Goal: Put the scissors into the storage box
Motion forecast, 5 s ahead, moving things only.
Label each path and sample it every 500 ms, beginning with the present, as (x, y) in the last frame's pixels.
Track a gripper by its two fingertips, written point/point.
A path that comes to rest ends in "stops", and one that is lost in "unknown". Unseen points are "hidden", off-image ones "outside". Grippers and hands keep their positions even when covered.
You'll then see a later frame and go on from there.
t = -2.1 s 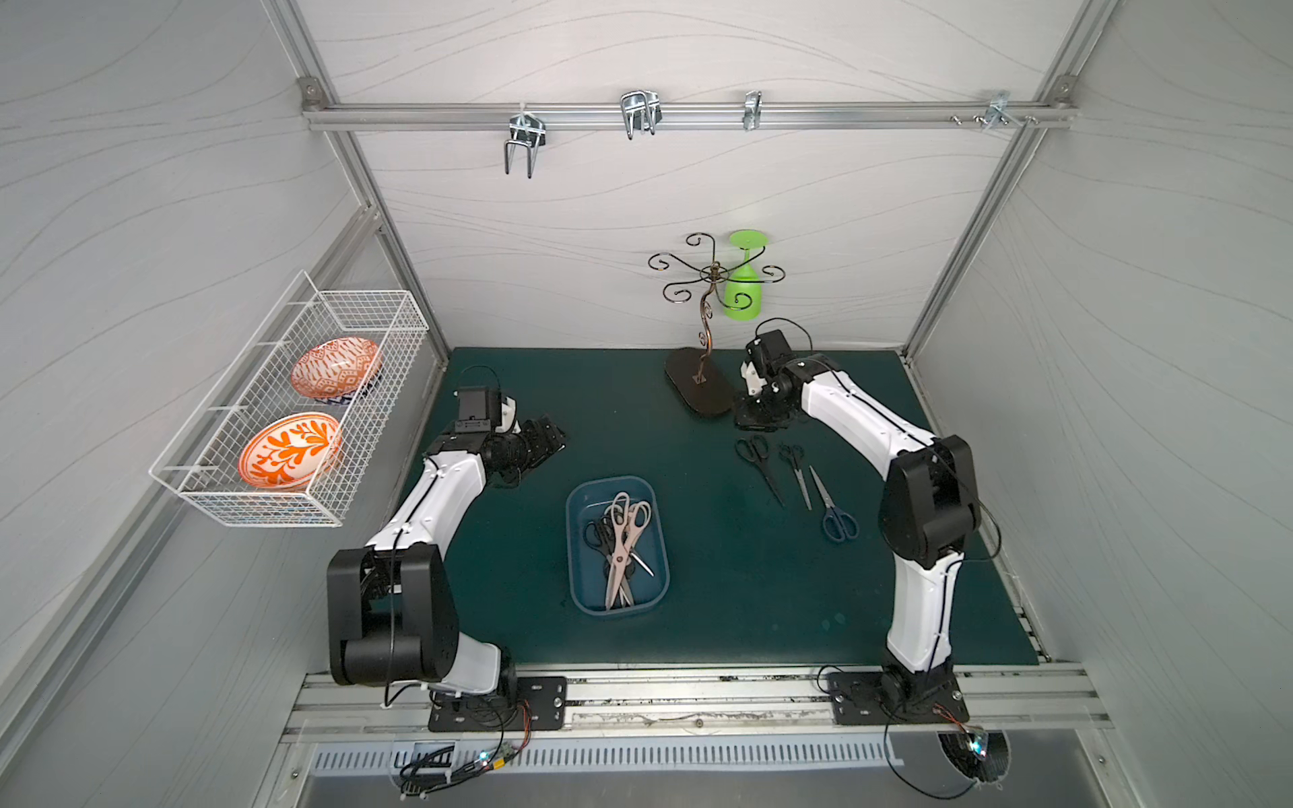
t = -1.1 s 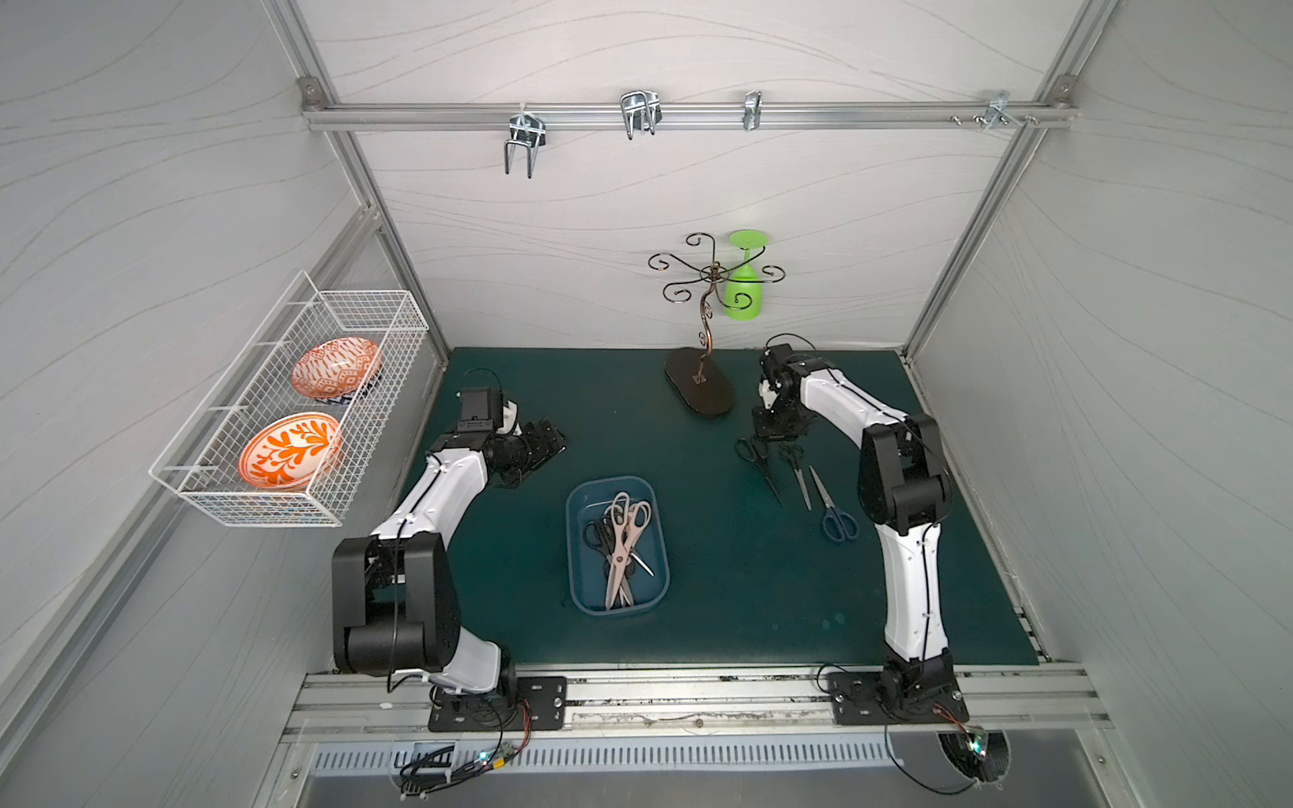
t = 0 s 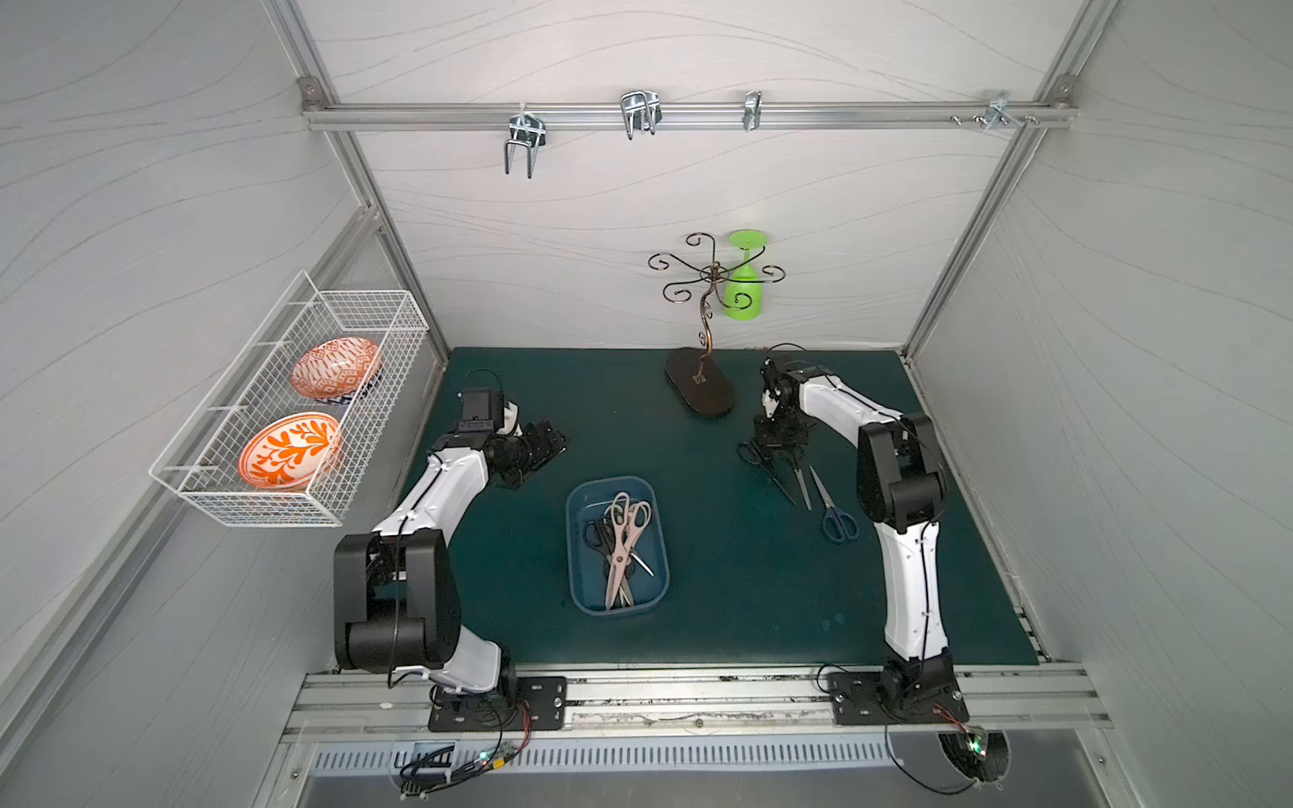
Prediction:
all-black scissors: (764, 467) (744, 463) (695, 454) (638, 510) (613, 537) (610, 550) stops
left gripper: (566, 444)/(556, 430) (566, 444)/(556, 430) (566, 444)/(556, 430) (545, 443)/(535, 428) (539, 444)/(529, 428) (540, 440)/(530, 426) (544, 440)/(534, 424) (554, 440)/(544, 424) stops
right gripper: (756, 448)/(766, 452) (735, 442)/(745, 447) (685, 430)/(693, 438) (630, 483)/(638, 492) (607, 508)/(615, 516) (613, 510)/(626, 516) (660, 453)/(677, 461) (747, 425)/(770, 430) (761, 436)/(783, 440) (768, 443)/(788, 447) (772, 449)/(790, 453)

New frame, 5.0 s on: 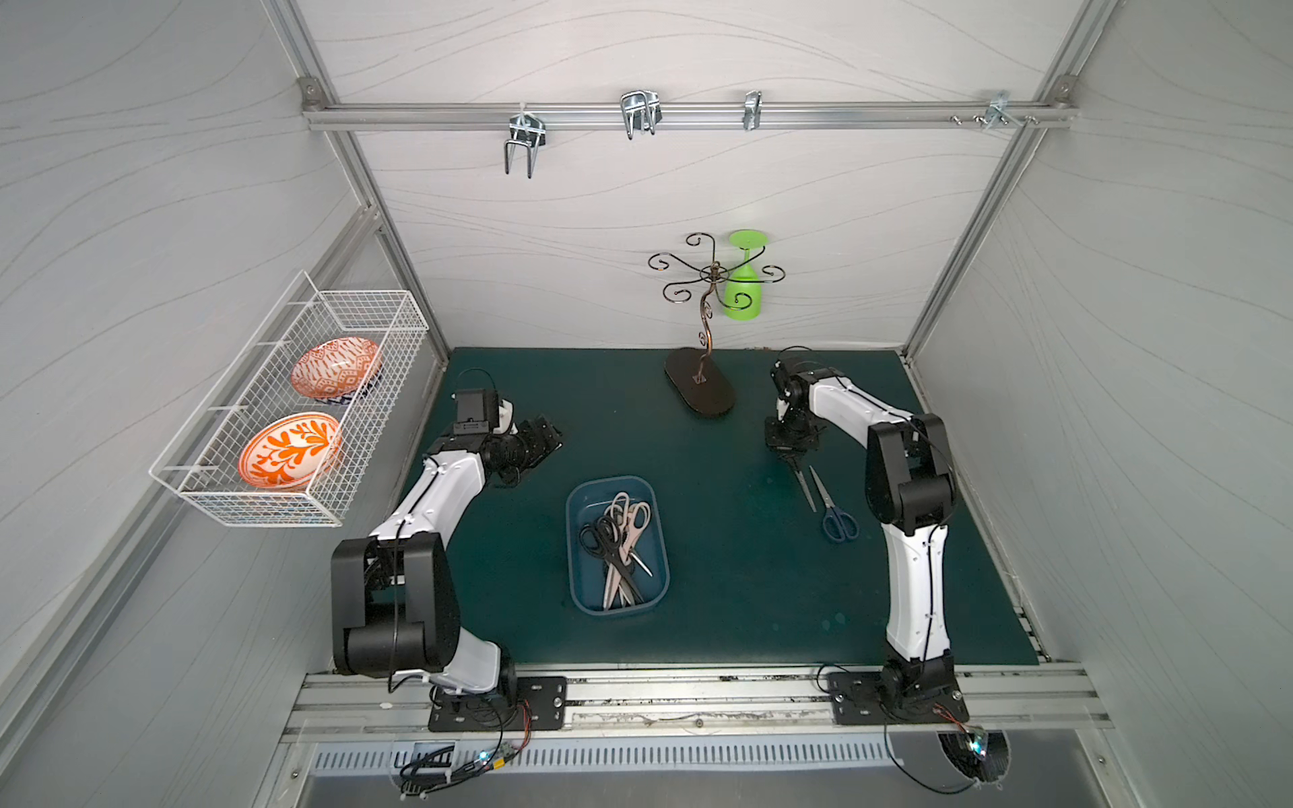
black-handled scissors with silver blades: (798, 471) (800, 471) (776, 468) (714, 476) (665, 511) (636, 547) stops
left gripper: (562, 438)/(552, 424) (562, 439)/(552, 425) (562, 441)/(552, 427) (560, 442)/(550, 428) (550, 443)/(539, 428) (539, 444)/(529, 428) (539, 444)/(529, 428) (543, 442)/(533, 426) (573, 446)/(563, 431) (599, 448)/(589, 434) (604, 448)/(594, 435)
right gripper: (772, 448)/(790, 452) (776, 450)/(788, 454) (748, 450)/(761, 454) (682, 461)/(694, 465) (635, 493)/(646, 497) (612, 521)/(622, 525) (608, 521)/(626, 527) (671, 454)/(689, 465) (767, 482)/(783, 495) (850, 506)/(864, 522) (844, 510)/(858, 528)

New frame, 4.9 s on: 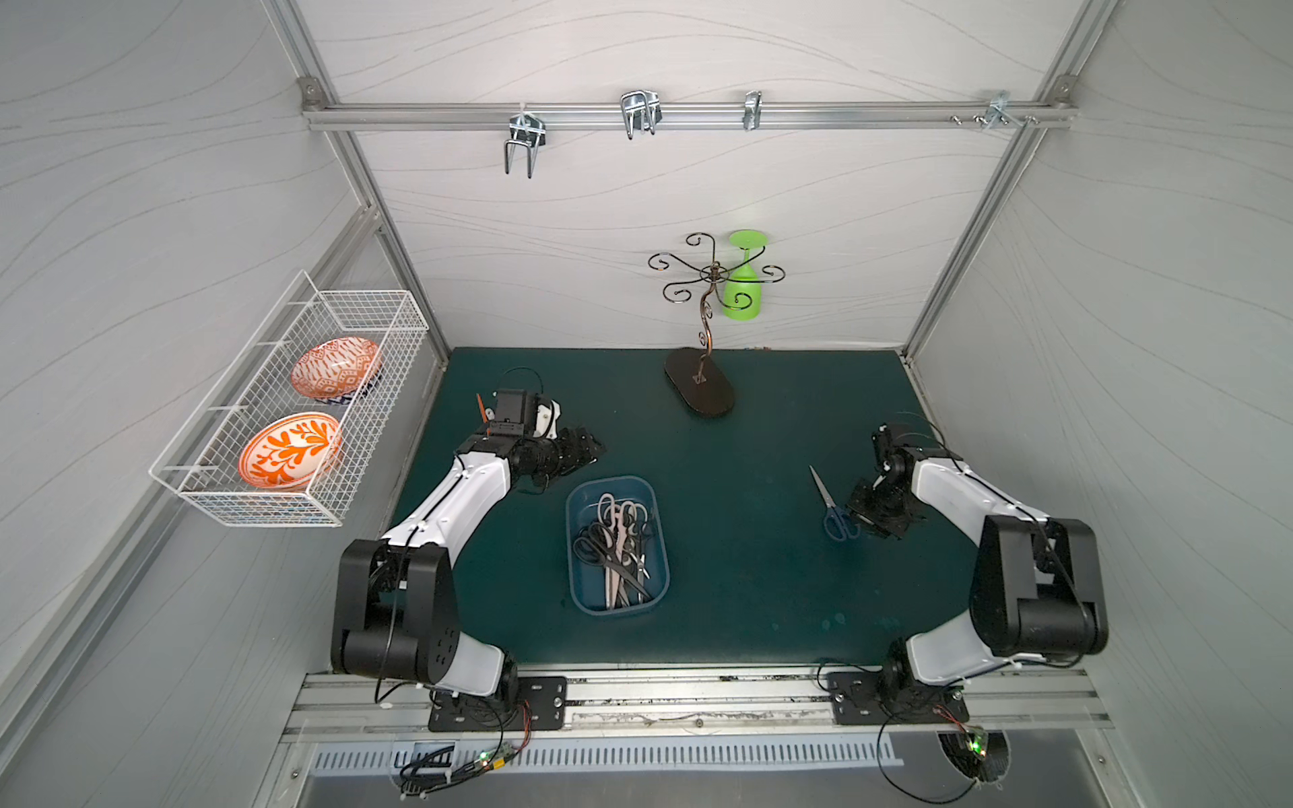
blue-handled scissors: (832, 513) (832, 513) (836, 512) (797, 506) (704, 498) (635, 508) (623, 529) (619, 539) (617, 546) (623, 560) (624, 564)
left gripper: (604, 448)/(594, 434) (604, 448)/(594, 436) (604, 448)/(594, 436) (591, 447)/(581, 434) (564, 444)/(554, 429) (541, 442)/(529, 425) (537, 442)/(525, 424) (539, 442)/(527, 424) (539, 442)/(527, 424) (539, 444)/(529, 426) (531, 457)/(516, 428)
right gripper: (844, 509)/(859, 527) (843, 514)/(856, 530) (845, 518)/(853, 530) (811, 514)/(816, 524) (726, 506)/(730, 516) (660, 514)/(665, 525) (649, 532)/(655, 542) (640, 538)/(646, 547) (637, 541)/(646, 551) (656, 506)/(666, 519) (806, 445)/(807, 470)

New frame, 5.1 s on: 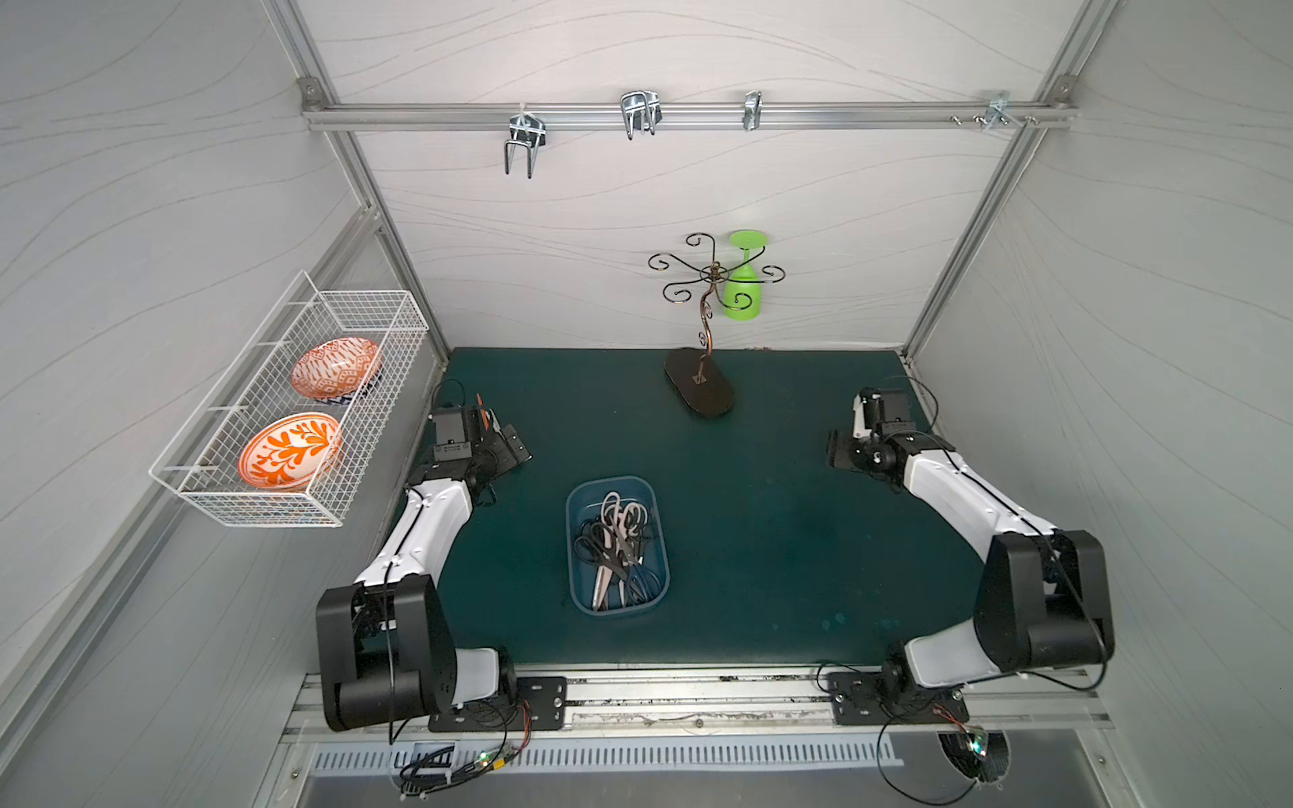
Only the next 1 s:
left gripper: (529, 459)/(513, 428) (545, 477)/(535, 451) (558, 493)/(554, 471)
right gripper: (830, 436)/(830, 463) (820, 450)/(821, 476) (810, 463)/(812, 487)

